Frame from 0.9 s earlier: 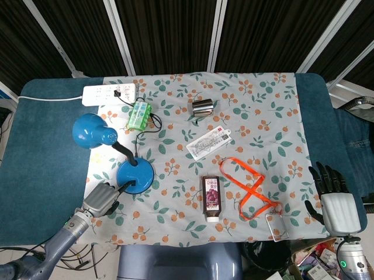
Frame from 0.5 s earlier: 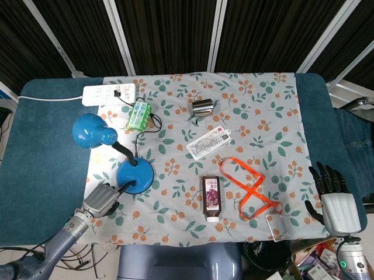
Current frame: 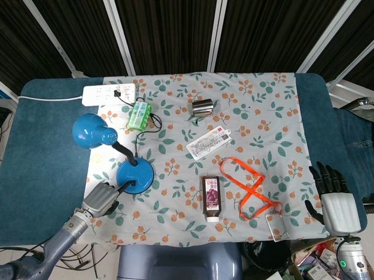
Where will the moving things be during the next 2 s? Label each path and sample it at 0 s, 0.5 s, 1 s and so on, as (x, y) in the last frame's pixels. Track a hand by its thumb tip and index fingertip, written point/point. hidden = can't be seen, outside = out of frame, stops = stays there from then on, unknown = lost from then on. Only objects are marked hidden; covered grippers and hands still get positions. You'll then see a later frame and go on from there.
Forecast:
left hand: (117, 202)/(133, 182) (119, 202)/(133, 182) (119, 202)/(133, 182) (118, 200)/(131, 177) (82, 195)/(88, 162)

